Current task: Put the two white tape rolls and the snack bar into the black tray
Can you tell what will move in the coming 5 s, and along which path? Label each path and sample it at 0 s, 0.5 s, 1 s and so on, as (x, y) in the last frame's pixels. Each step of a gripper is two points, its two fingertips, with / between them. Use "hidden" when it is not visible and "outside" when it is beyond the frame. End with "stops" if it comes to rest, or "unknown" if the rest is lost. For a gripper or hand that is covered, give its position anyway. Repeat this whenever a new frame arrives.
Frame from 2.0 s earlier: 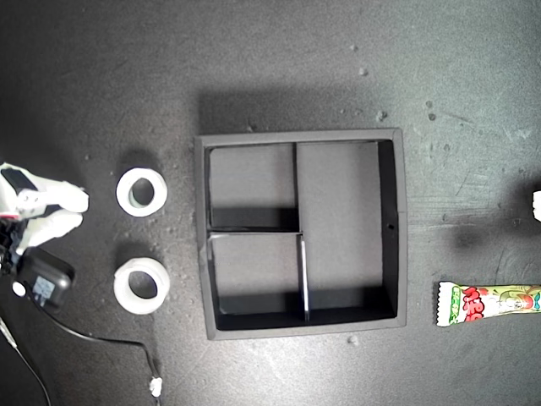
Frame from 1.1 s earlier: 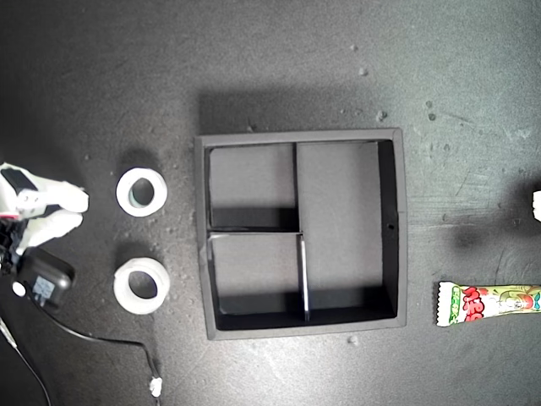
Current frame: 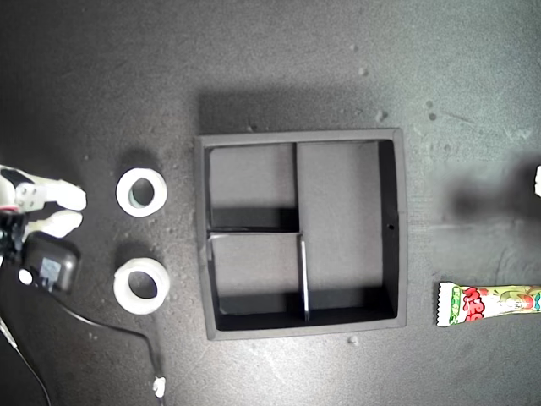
white tape roll: (141, 192) (141, 192) (141, 192) (141, 192) (141, 192) (135, 191) (197, 238) (253, 302) (253, 286) (242, 294) (242, 294)
robot's left gripper: (71, 213)/(71, 210) (115, 189)/(116, 187) (142, 183)/(145, 162) (128, 229)/(143, 214) (121, 221)/(133, 208) (128, 206)/(130, 203) (192, 260)/(195, 258) (242, 312)/(245, 310) (229, 308)/(235, 304) (223, 312)/(237, 303) (153, 290)/(165, 279)
robot's right gripper: (539, 191)/(539, 191) (505, 209)/(505, 209) (510, 186)/(510, 186) (504, 184)/(504, 184) (502, 190)/(502, 190) (504, 193)/(504, 192) (539, 218)/(539, 217) (512, 318)/(512, 318) (494, 326)/(491, 315) (515, 340)/(508, 299) (519, 328)/(517, 315)

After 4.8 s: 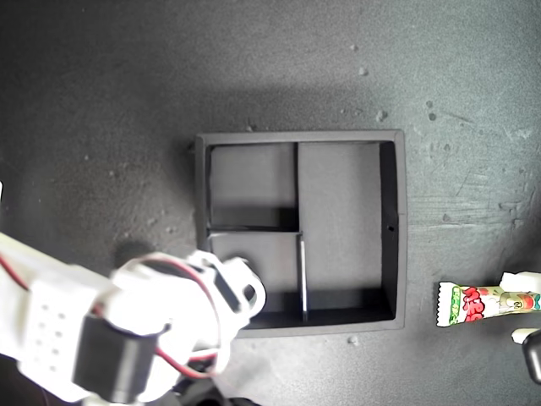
white tape roll: (142, 286) (142, 286) (142, 286) (134, 284) (136, 263) (173, 233) (225, 204) (243, 192) (240, 198) (242, 203) (243, 205)
green wrapped snack bar: (512, 301) (516, 299) (505, 276) (498, 249) (500, 239) (510, 225) (523, 198) (478, 211) (410, 230) (378, 223) (365, 212)
robot's left gripper: (205, 293)/(219, 284) (101, 310)/(116, 294) (107, 325)/(125, 309) (110, 312)/(128, 297) (121, 281)/(122, 280) (163, 245)/(165, 243) (214, 220)/(216, 219) (212, 208)/(214, 207) (224, 197)/(240, 185) (124, 208)/(134, 188) (89, 219)/(89, 218)
robot's right gripper: (517, 345)/(510, 311) (518, 316)/(518, 314) (498, 289)/(499, 288) (483, 256)/(484, 255) (490, 251)/(490, 249) (507, 248)/(508, 247) (522, 206)/(523, 205) (492, 198)/(492, 197) (373, 244)/(372, 244) (388, 244)/(342, 218) (464, 244)/(464, 243)

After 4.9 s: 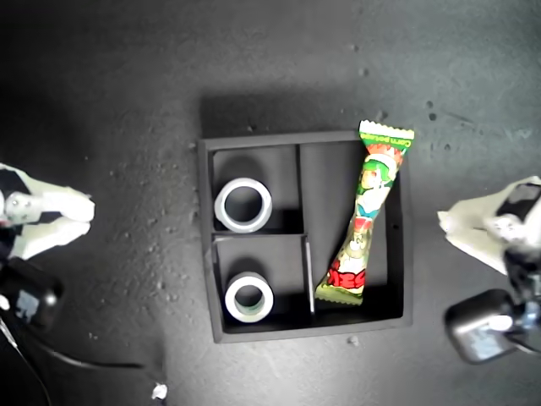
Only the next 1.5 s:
robot's left gripper: (89, 221)/(89, 221) (86, 214)/(86, 213) (91, 208)/(93, 205) (71, 205)/(71, 205)
robot's right gripper: (441, 237)/(439, 232) (527, 237)/(527, 236) (515, 191)/(515, 191) (539, 189)/(539, 189)

